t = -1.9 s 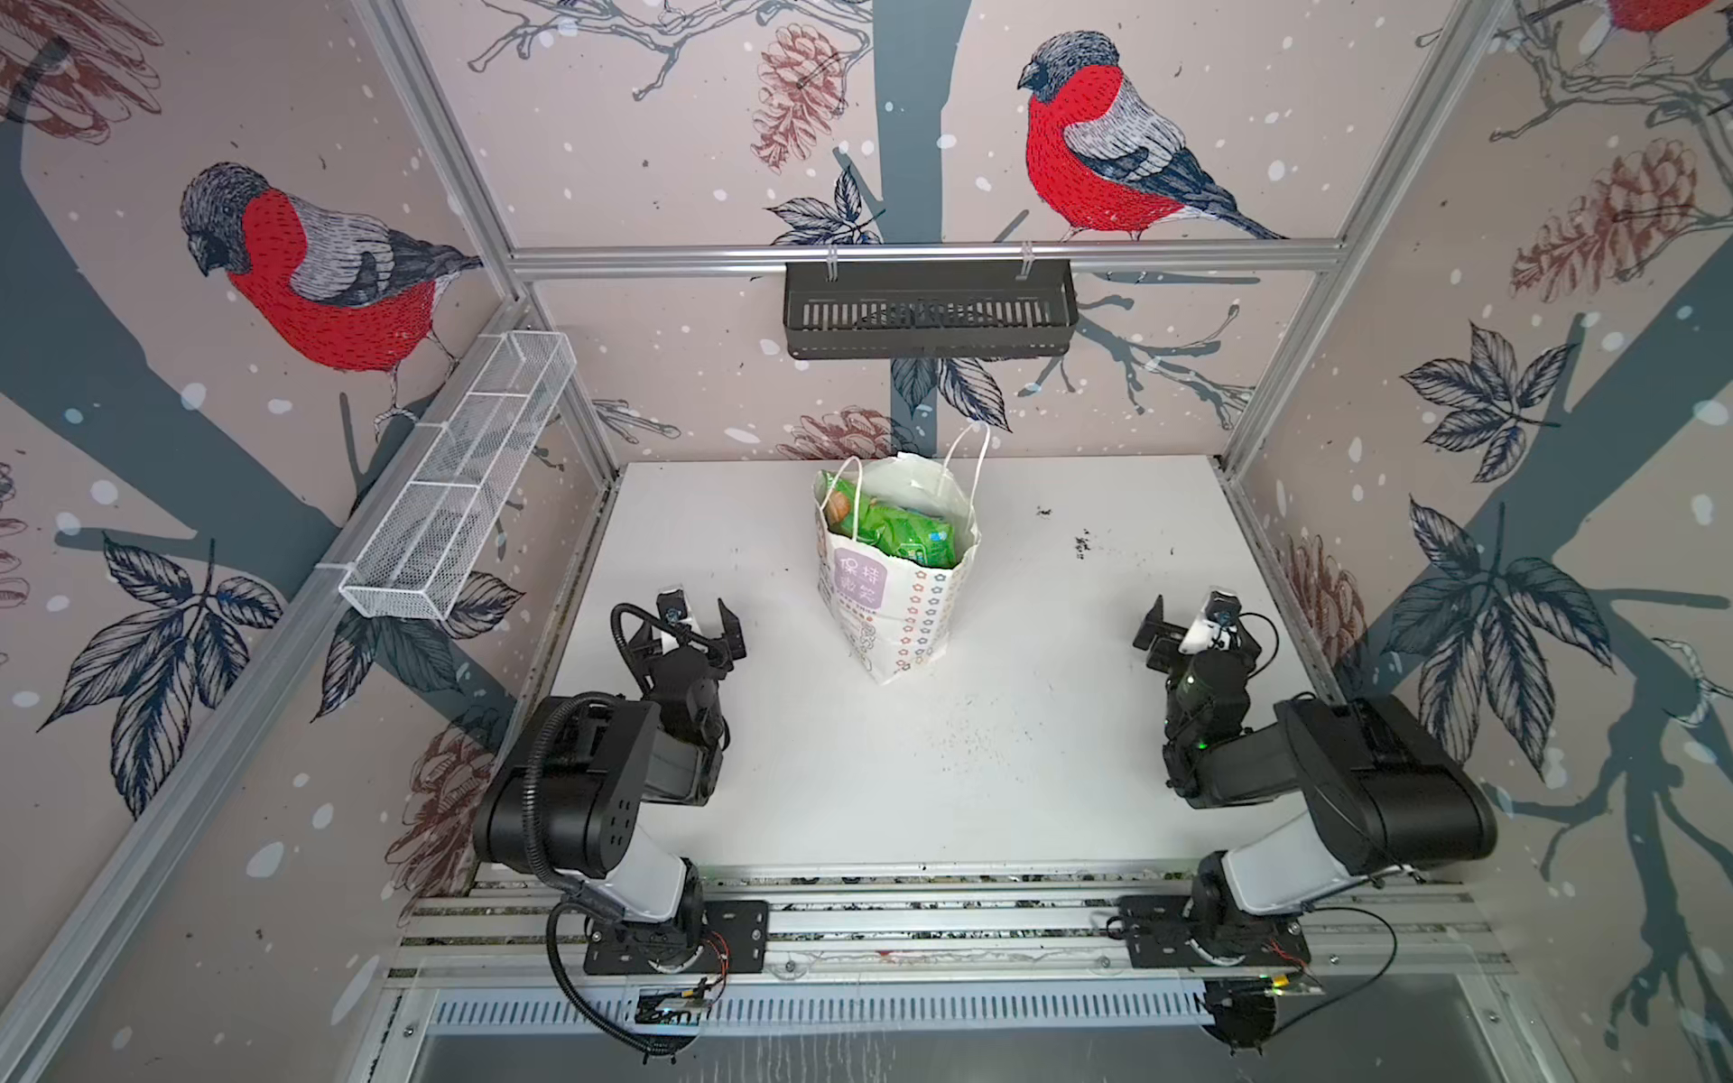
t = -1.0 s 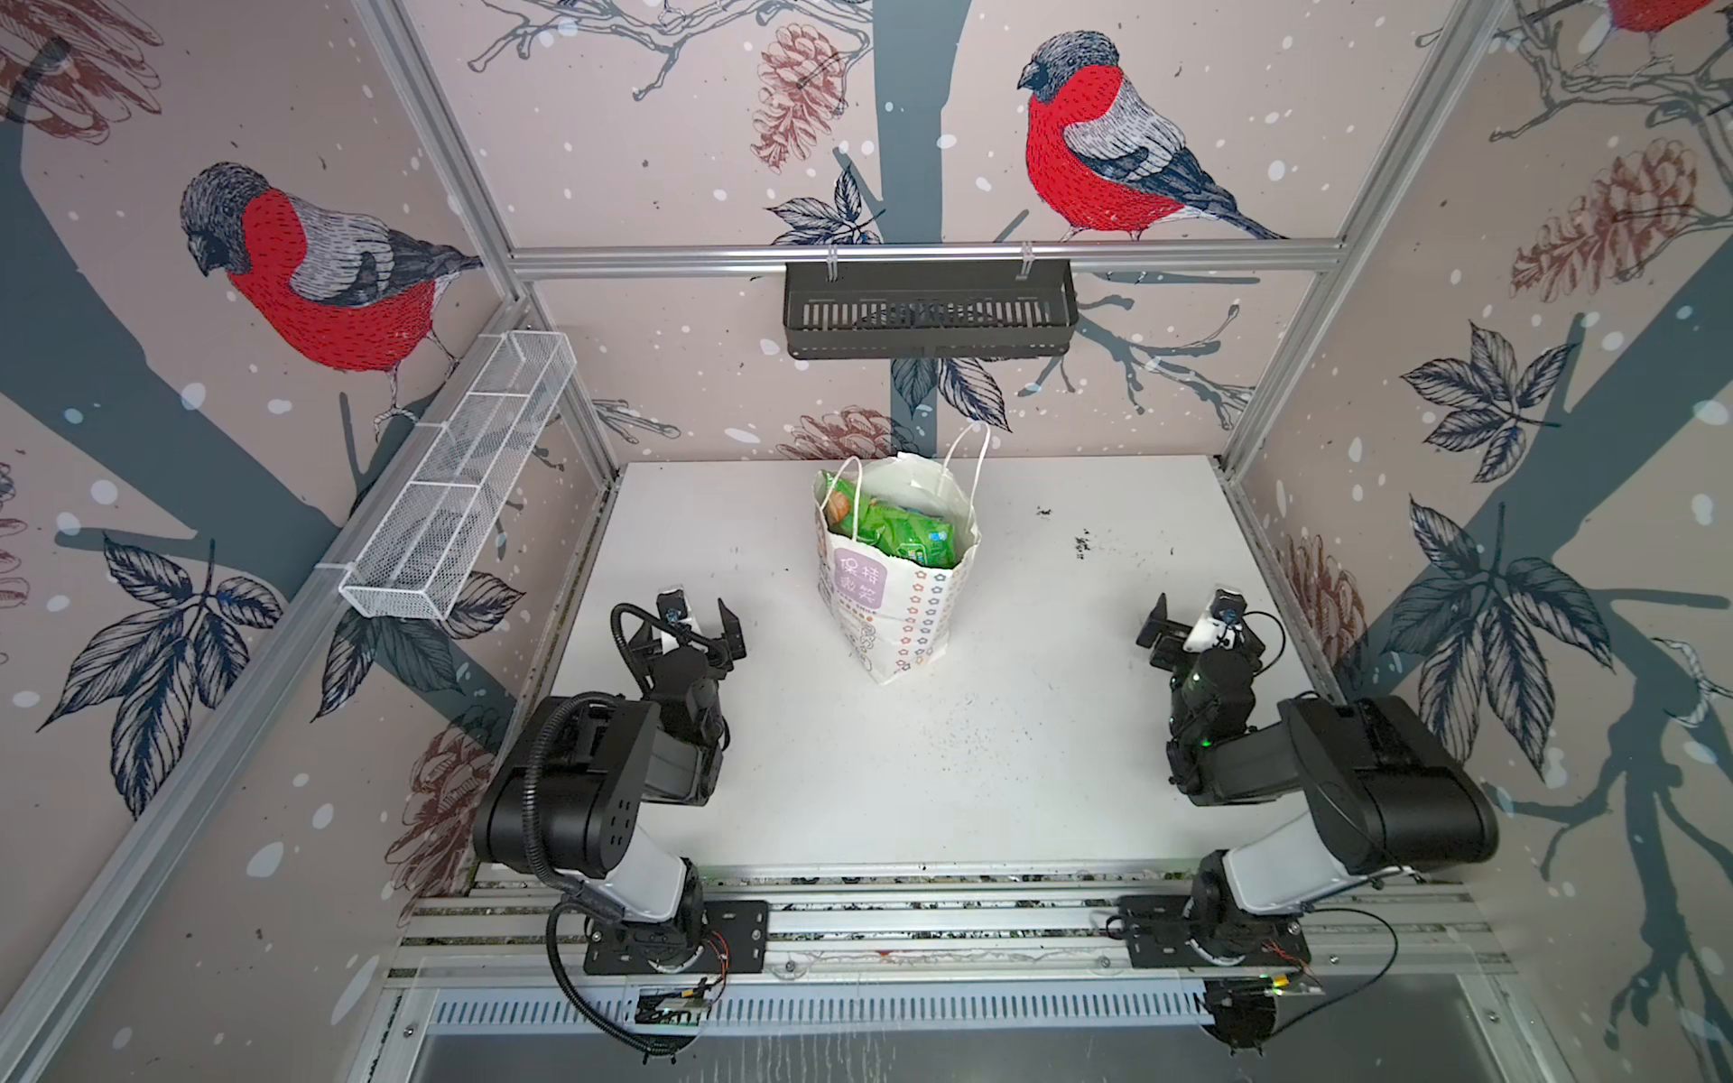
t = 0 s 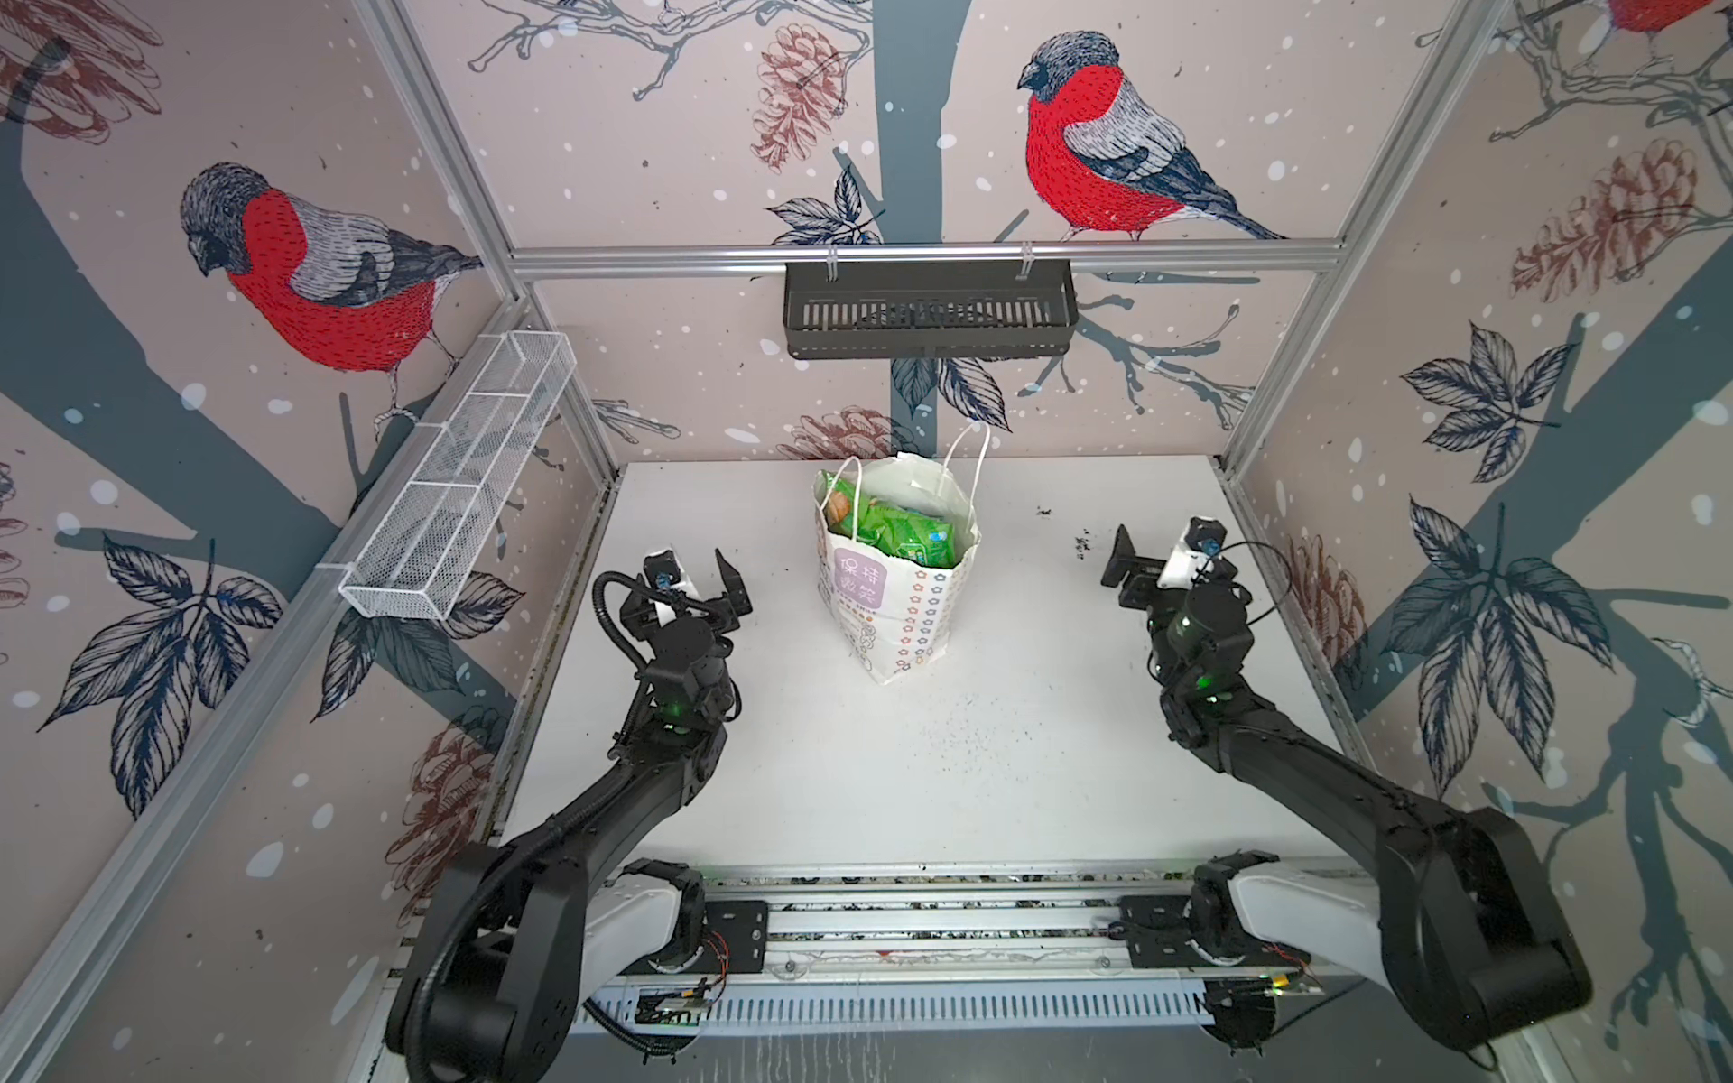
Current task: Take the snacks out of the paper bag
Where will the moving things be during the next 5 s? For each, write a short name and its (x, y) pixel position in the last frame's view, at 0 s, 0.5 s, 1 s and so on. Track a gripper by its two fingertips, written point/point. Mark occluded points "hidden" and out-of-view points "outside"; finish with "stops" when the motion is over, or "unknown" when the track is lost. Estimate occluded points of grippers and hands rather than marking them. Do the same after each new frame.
white paper bag: (896, 566) (896, 566) (896, 566) (896, 566) (896, 566) (899, 563) (924, 558) (969, 543) (959, 553) (954, 568) (951, 578)
green chip bag: (899, 544) (899, 544) (899, 544) (899, 544) (899, 544) (904, 542) (920, 534) (948, 523) (935, 549) (929, 581) (927, 596)
teal candy packet: (937, 539) (937, 539) (937, 539) (937, 539) (937, 539) (939, 536) (952, 523) (976, 502) (962, 516) (950, 535) (946, 545)
robot's left gripper: (643, 577)/(716, 554) (689, 550)/(763, 532) (722, 552)/(798, 542) (720, 559)/(797, 552) (719, 562)/(796, 555) (710, 567)/(788, 559) (711, 566)/(789, 560) (733, 558)/(808, 555) (789, 525)/(855, 534) (848, 538)/(906, 552) (868, 584)/(924, 589)
robot's right gripper: (1119, 529)/(1193, 539) (993, 527)/(1050, 521) (971, 532)/(1026, 526) (963, 525)/(1004, 523) (954, 506)/(992, 505) (960, 509)/(963, 509) (982, 501)/(985, 501) (1023, 475)/(1026, 474) (1004, 494)/(1007, 493) (988, 507)/(991, 506) (978, 521)/(981, 521)

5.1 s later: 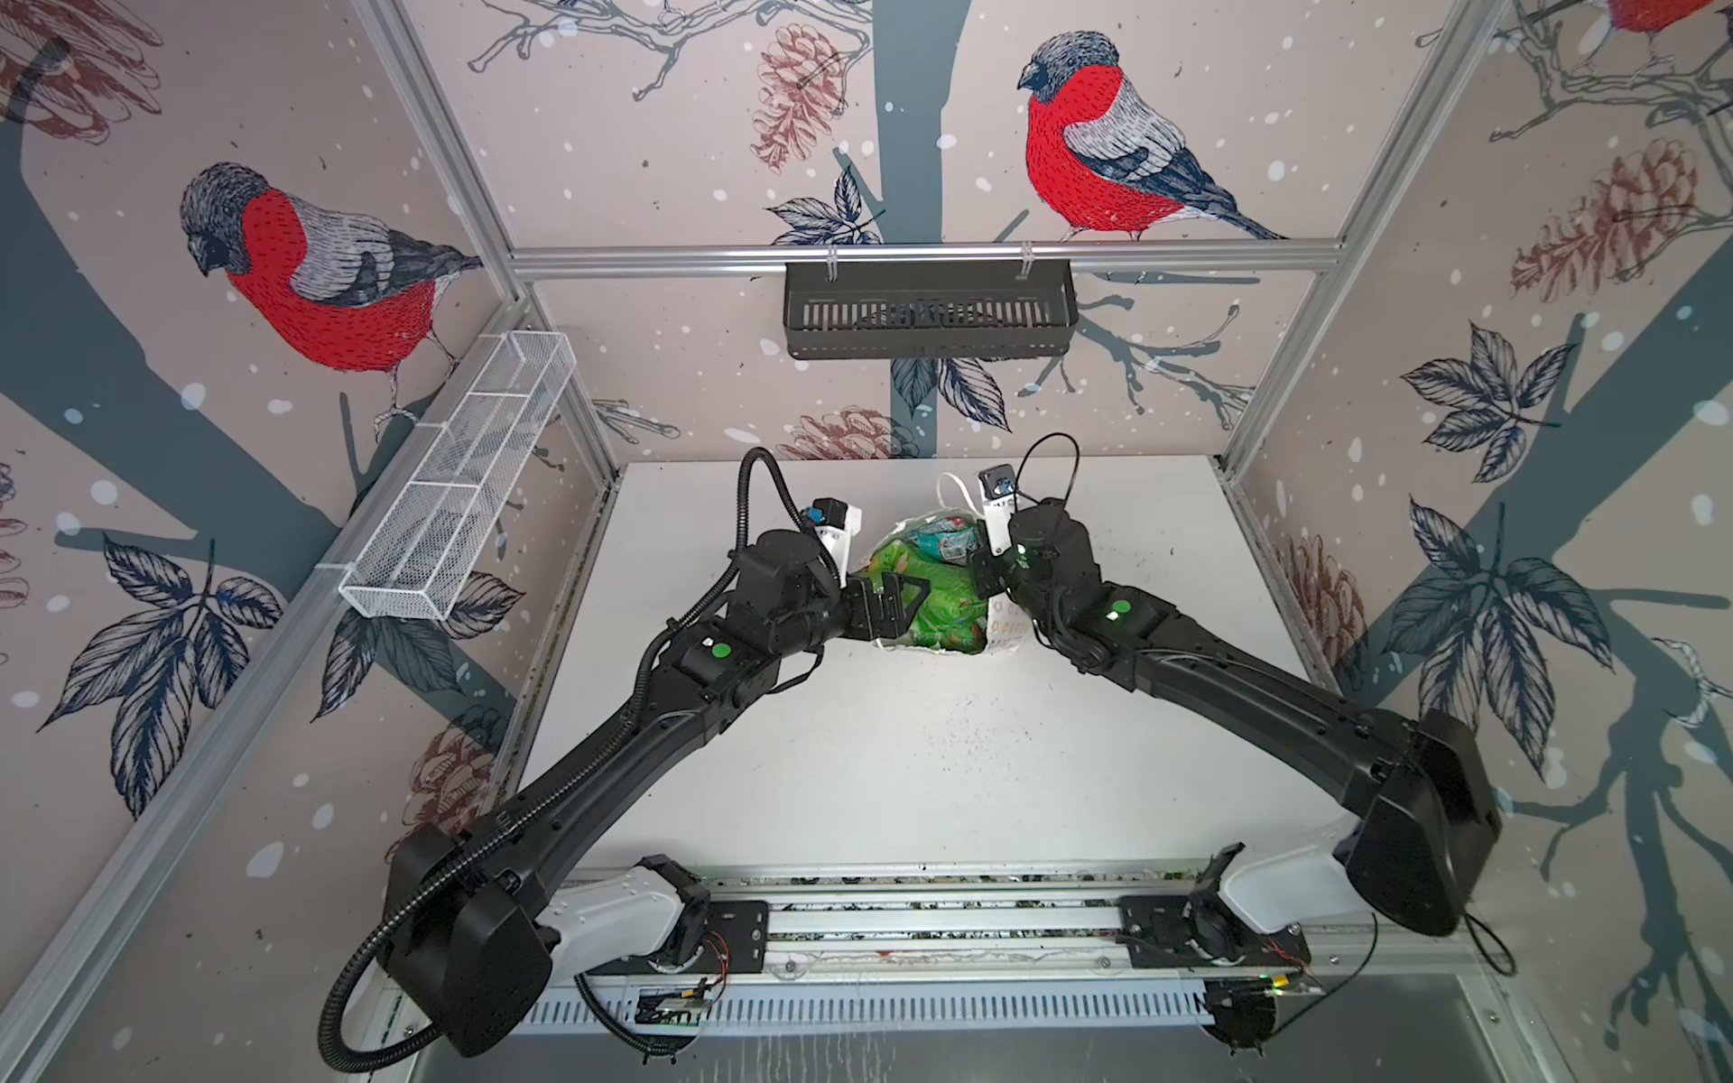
robot's left gripper: (872, 584)/(928, 586) (890, 591)/(948, 597) (897, 596)/(956, 625) (882, 540)/(945, 580) (921, 578)/(968, 628) (924, 598)/(967, 648) (922, 595)/(967, 643) (939, 591)/(981, 642) (957, 595)/(988, 633) (972, 605)/(975, 608) (965, 601)/(967, 604)

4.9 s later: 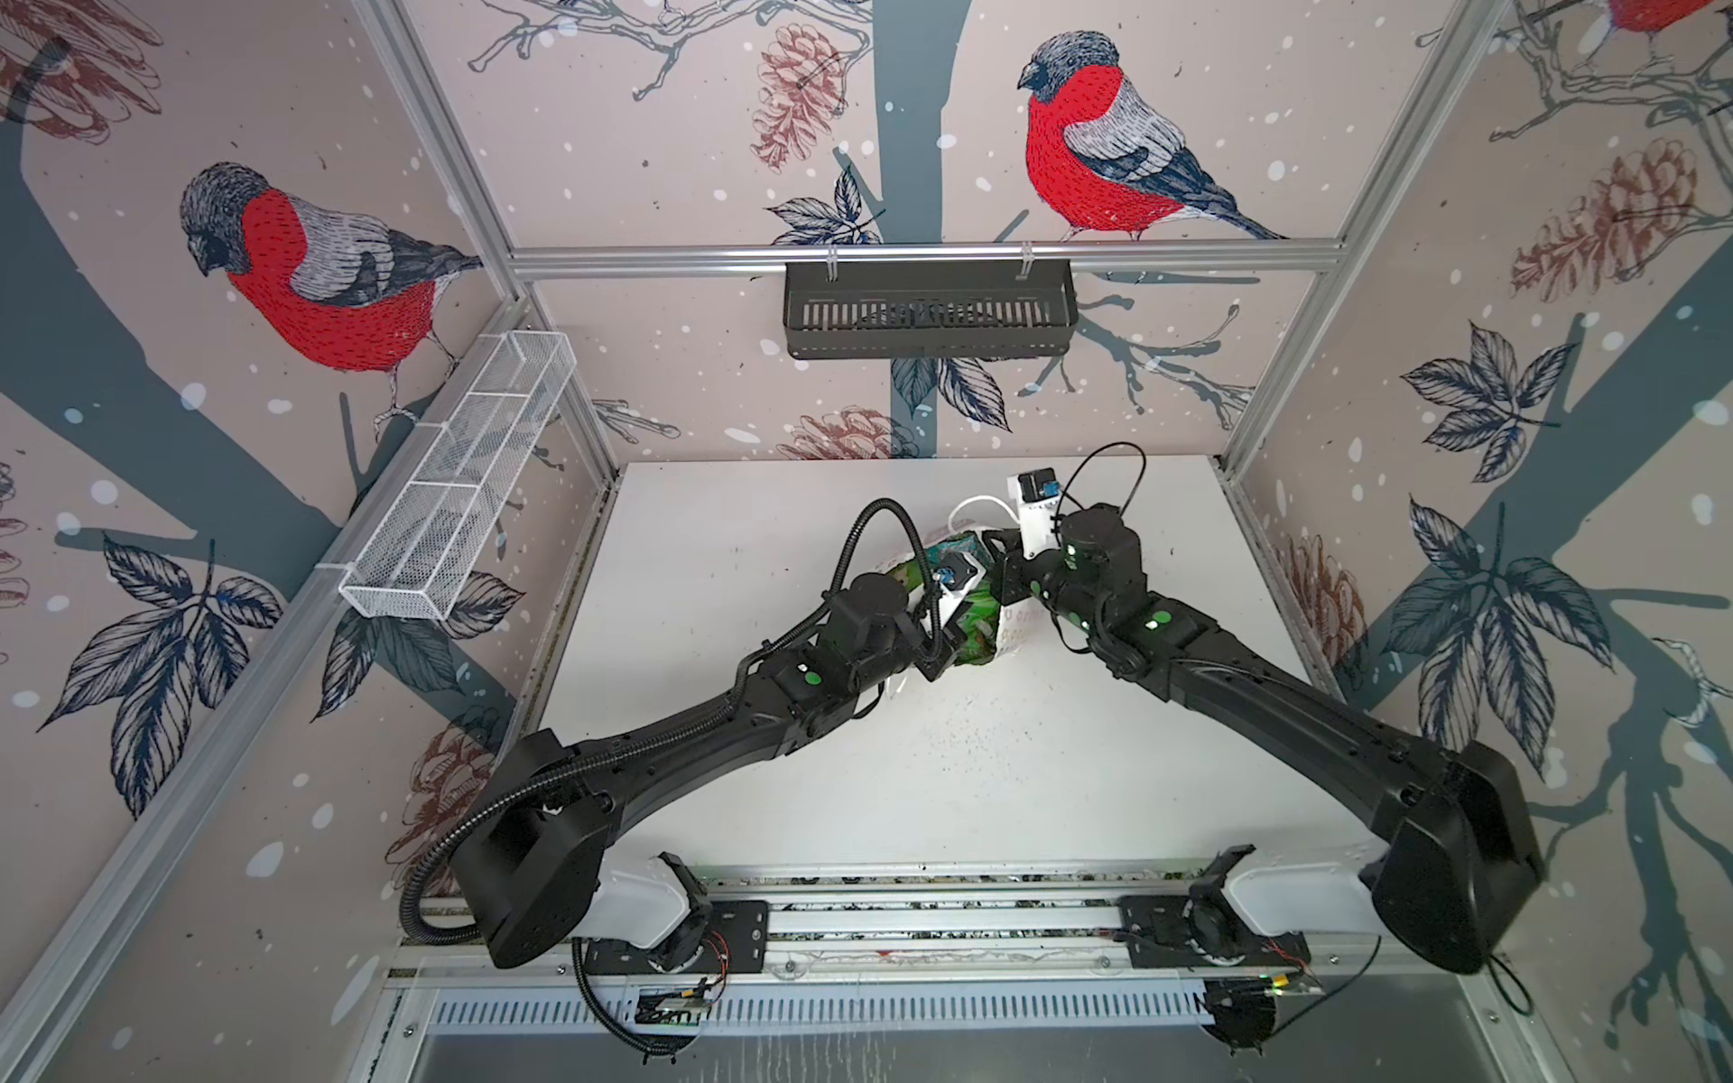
white paper bag: (959, 590) (961, 590) (967, 586) (983, 579) stops
green chip bag: (942, 606) (940, 606) (918, 593) (874, 570) (796, 547) (761, 543) (759, 570) (764, 594) (781, 610) stops
teal candy packet: (956, 560) (956, 558) (966, 554) (991, 544) stops
robot's left gripper: (969, 601)/(971, 604) (940, 597)/(942, 599) (892, 582)/(895, 584) (846, 560)/(849, 561) (772, 551)/(775, 552) (734, 533)/(736, 533) (752, 541)/(755, 541) (736, 543)/(802, 533) (754, 524)/(817, 517) (822, 484)/(885, 492) (914, 500)/(963, 518)
robot's right gripper: (983, 535)/(986, 534) (988, 533)/(990, 532) (1003, 525)/(1005, 525) (1037, 520)/(1040, 519) (1059, 525)/(1062, 525) (1057, 530)/(1060, 530) (1053, 533)/(1056, 533) stops

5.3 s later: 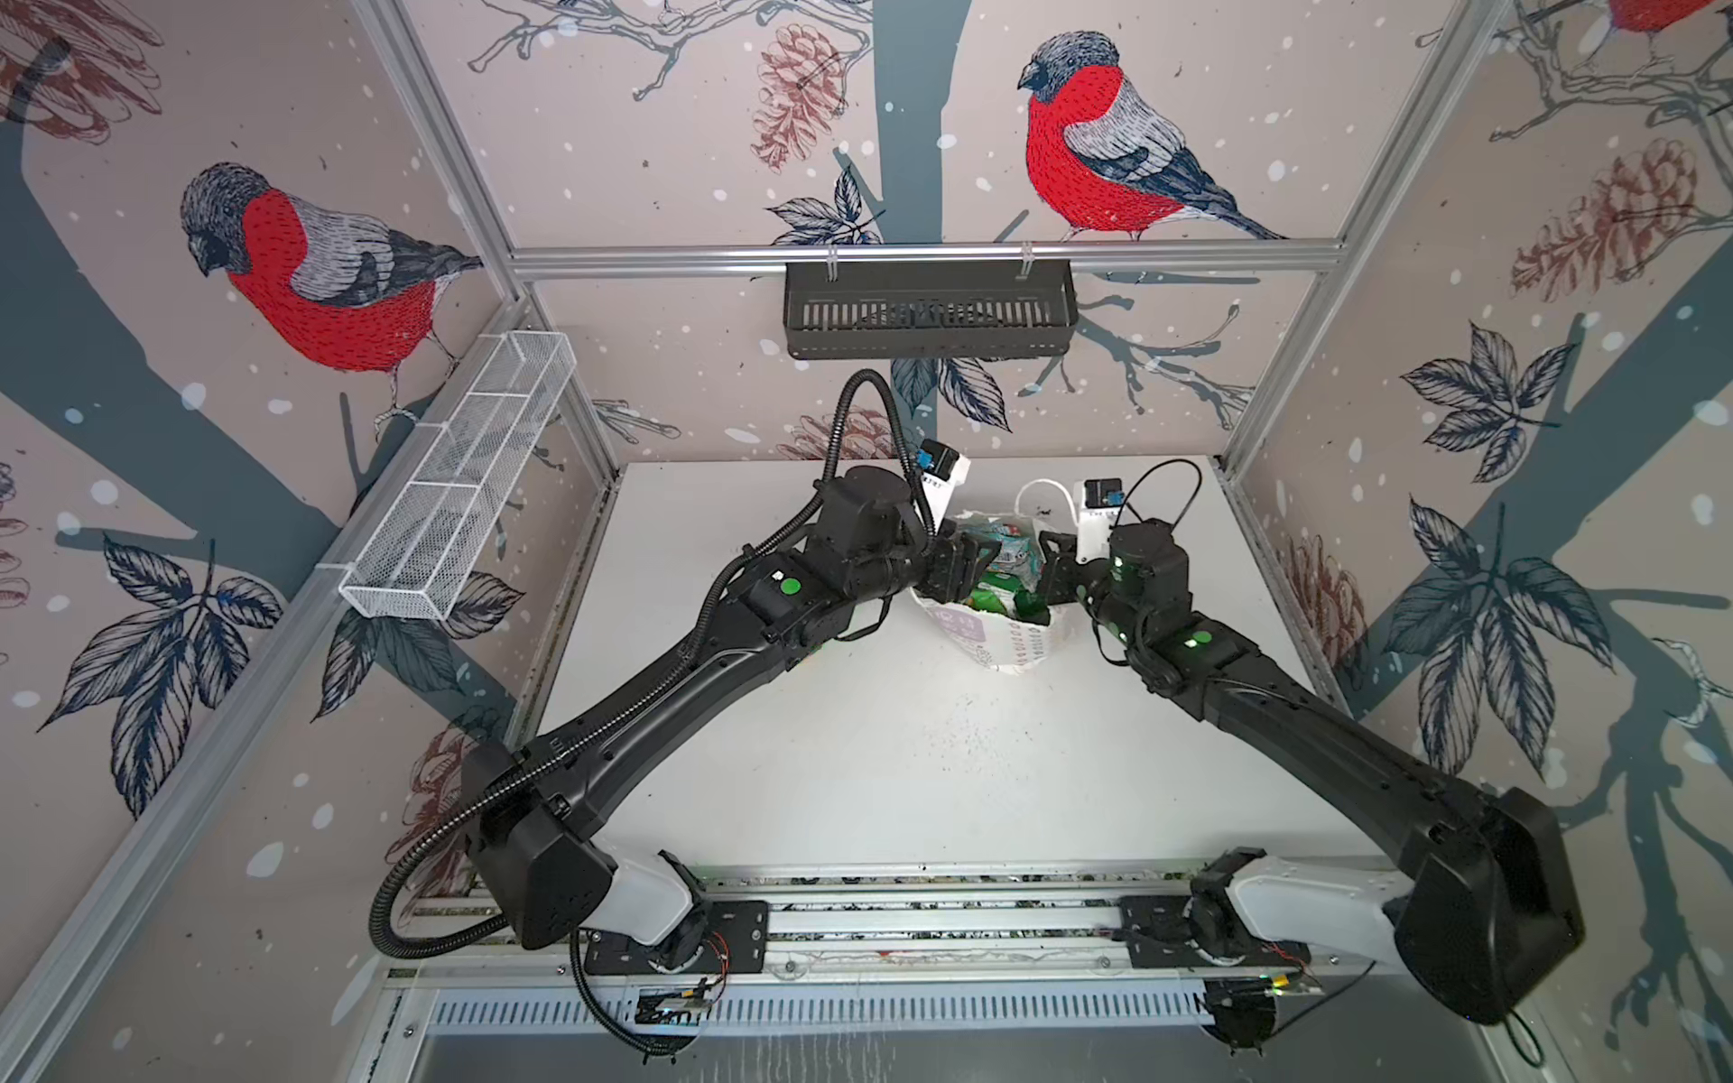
teal candy packet: (1002, 550) (988, 558) (967, 566) (956, 571) stops
robot's left gripper: (955, 527)/(997, 547) (939, 571)/(984, 590) (905, 580)/(961, 595) (897, 570)/(951, 581) (867, 564)/(927, 580) (895, 575)/(950, 591) (913, 570)/(965, 585) (914, 560)/(968, 574) (917, 565)/(973, 573) (925, 568)/(977, 567) (940, 567)/(990, 566)
robot's right gripper: (1039, 537)/(1042, 536) (1023, 543)/(1026, 543) (1003, 554)/(1005, 553) (987, 565)/(989, 564) stops

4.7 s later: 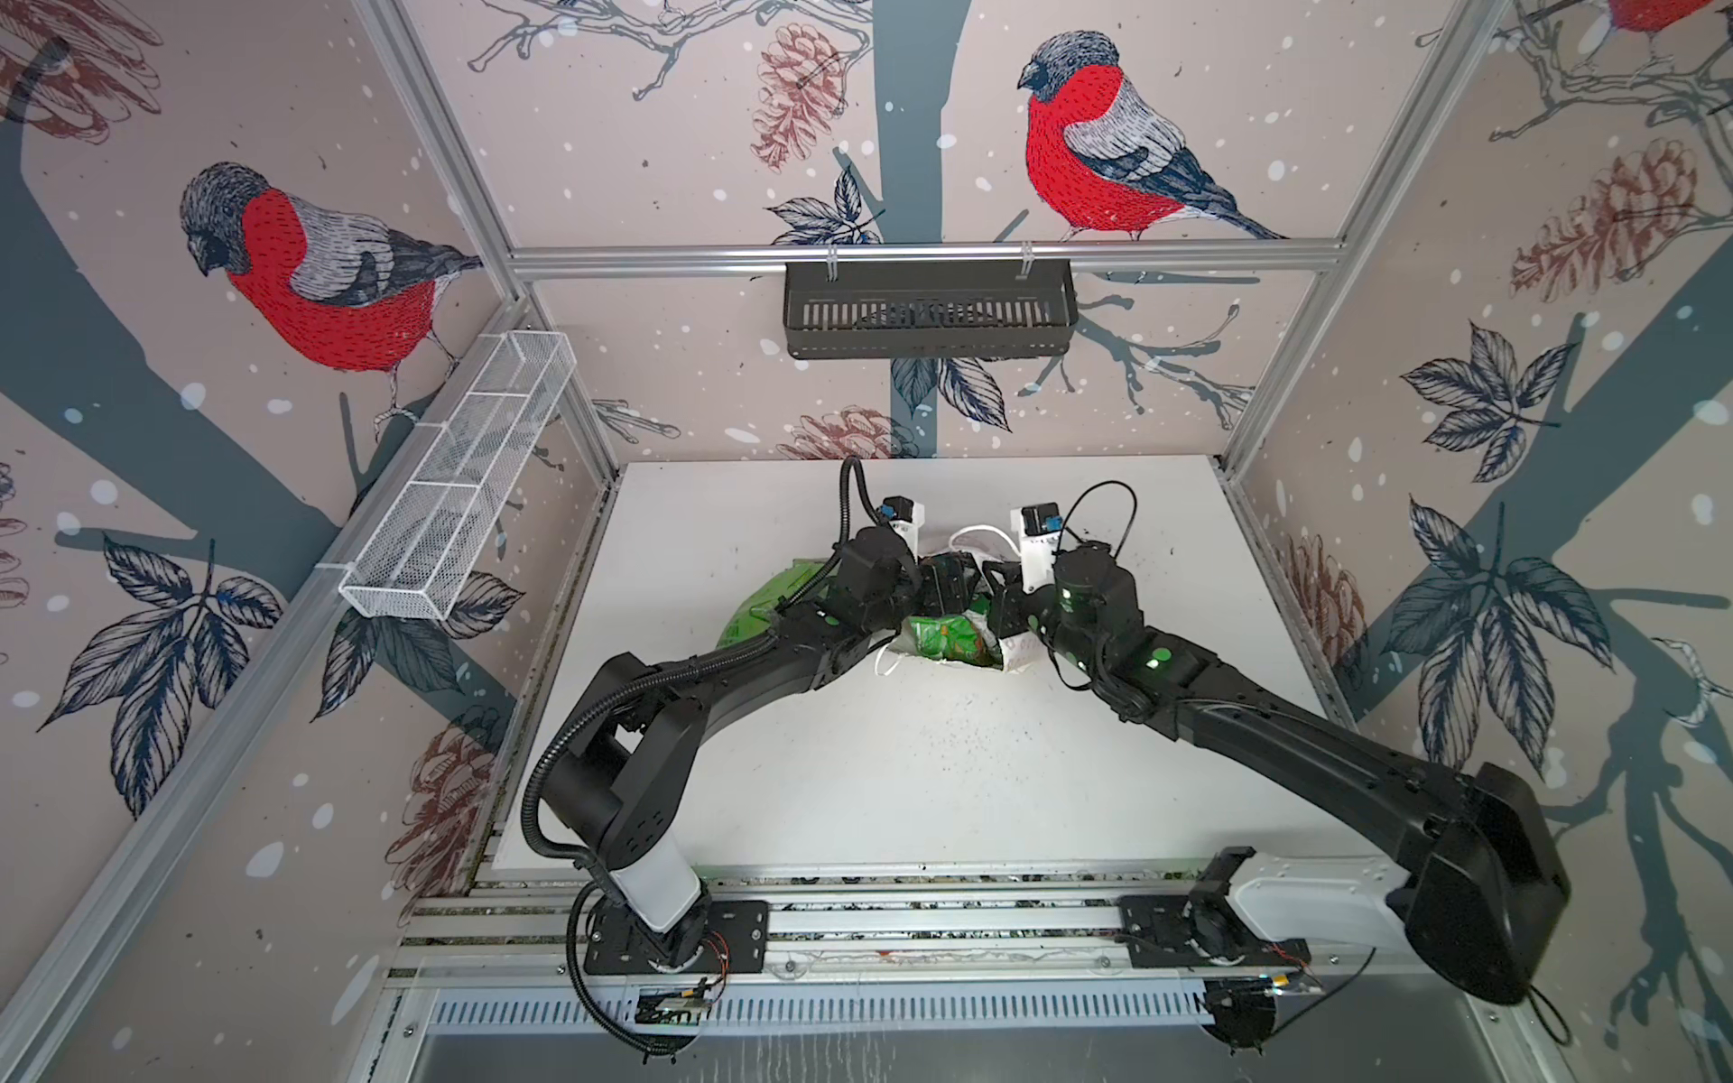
teal candy packet: (956, 577) (962, 579) (967, 581) (968, 582) (967, 576) (960, 566) (945, 554) (918, 547) (882, 535) (864, 525) (854, 511)
robot's left gripper: (930, 570)/(981, 569) (949, 565)/(990, 566) (965, 565)/(980, 566) (970, 564)/(972, 564) (960, 561)/(962, 562) (944, 556)/(946, 557) (931, 545)/(933, 545) (901, 540)/(904, 541) (863, 527)/(866, 527) (846, 520)/(849, 520) (832, 504)/(835, 504)
robot's right gripper: (982, 567)/(985, 567) (987, 569)/(989, 568) (992, 569)/(995, 569) (994, 570)/(997, 570) (996, 567)/(998, 567) (1007, 564)/(1010, 563) (1020, 564)/(1022, 564) (1028, 561)/(1031, 561) stops

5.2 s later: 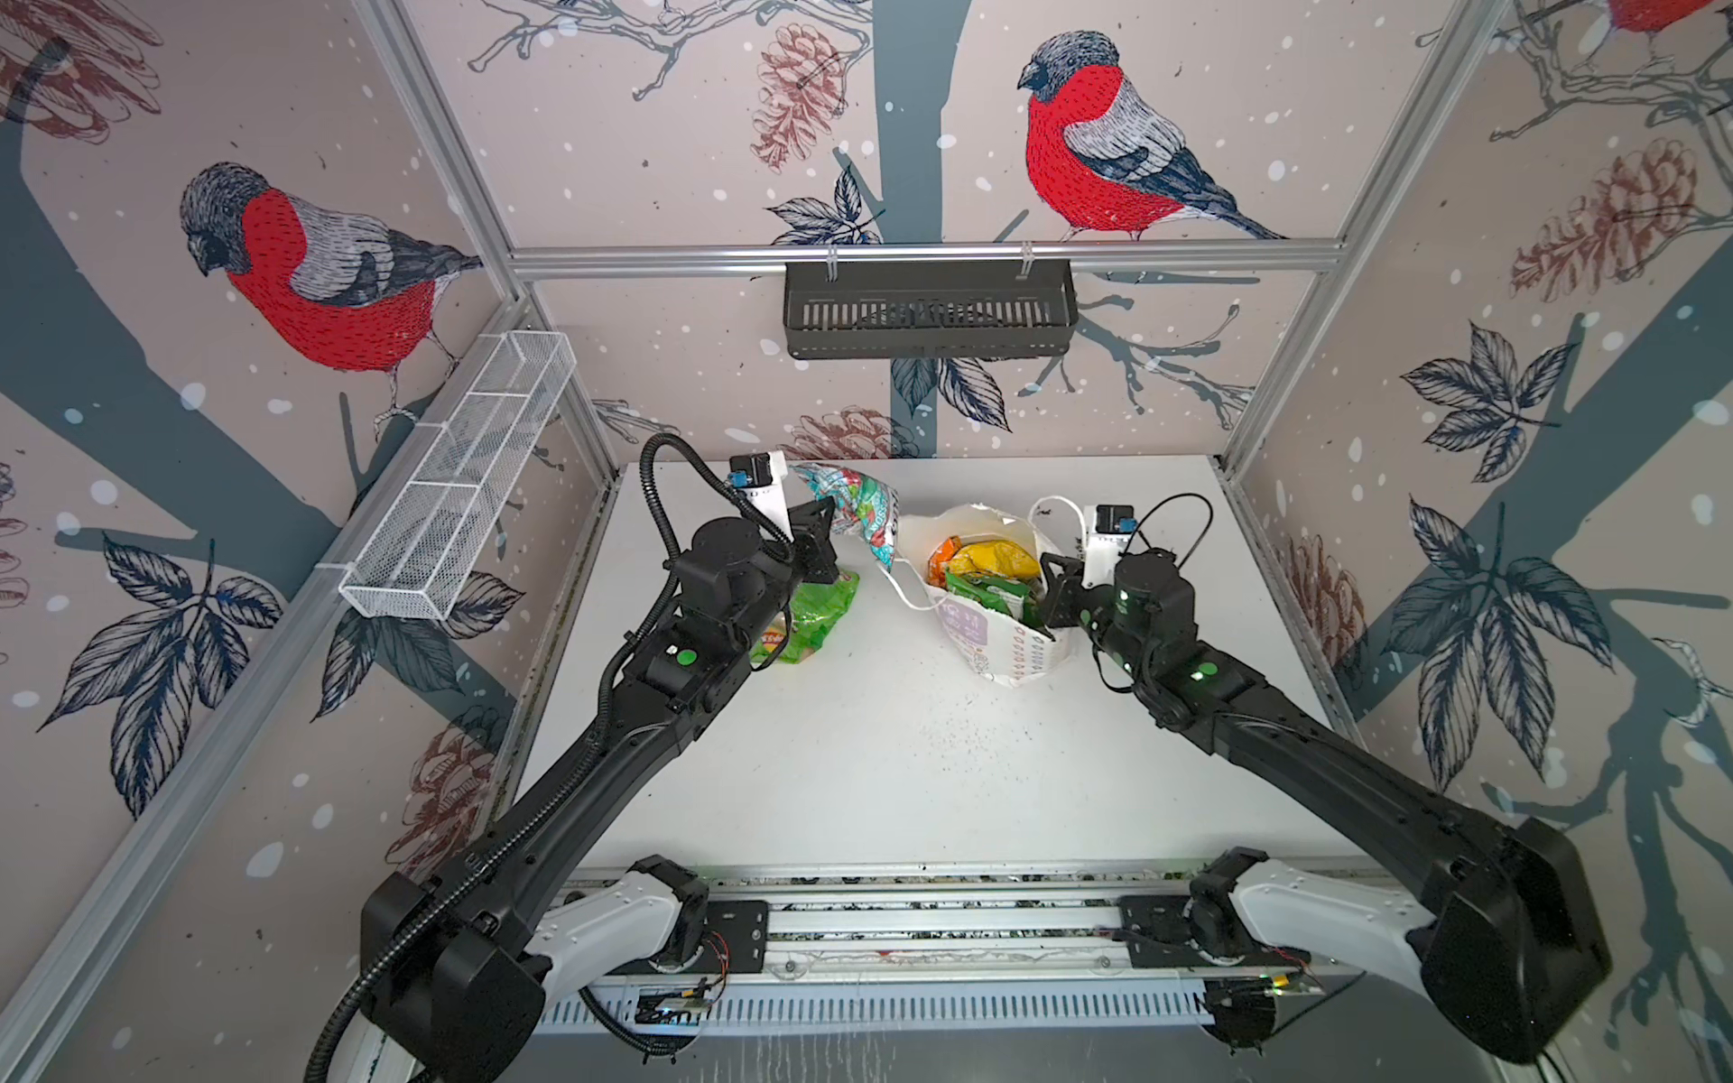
white paper bag: (991, 590) (992, 590) (1000, 590) (1002, 590) (1003, 589) (1006, 587) (1011, 580) (1022, 567) (1019, 564) (991, 584) (994, 598)
teal candy packet: (850, 506) (829, 495) (758, 494) (718, 525) (708, 569) (716, 583) stops
robot's left gripper: (828, 500)/(831, 500) (810, 488)/(812, 488) (729, 484)/(732, 483) (691, 512)/(694, 511) (680, 558)/(683, 557) (667, 563)/(724, 545) (699, 525)/(766, 516) (712, 516)/(780, 514) (717, 520)/(783, 518) (757, 528)/(821, 531) (839, 589)/(898, 601)
robot's right gripper: (1042, 557)/(1044, 557) (1048, 557)/(1051, 557) (1057, 562)/(1059, 562) (1058, 565)/(1060, 565) (1056, 565)/(1059, 565) (1056, 566)/(1059, 566) (1065, 557)/(1067, 557) (1082, 515)/(1084, 515) (1079, 499)/(1082, 499) (1014, 542)/(1016, 541) (1022, 582)/(1025, 581)

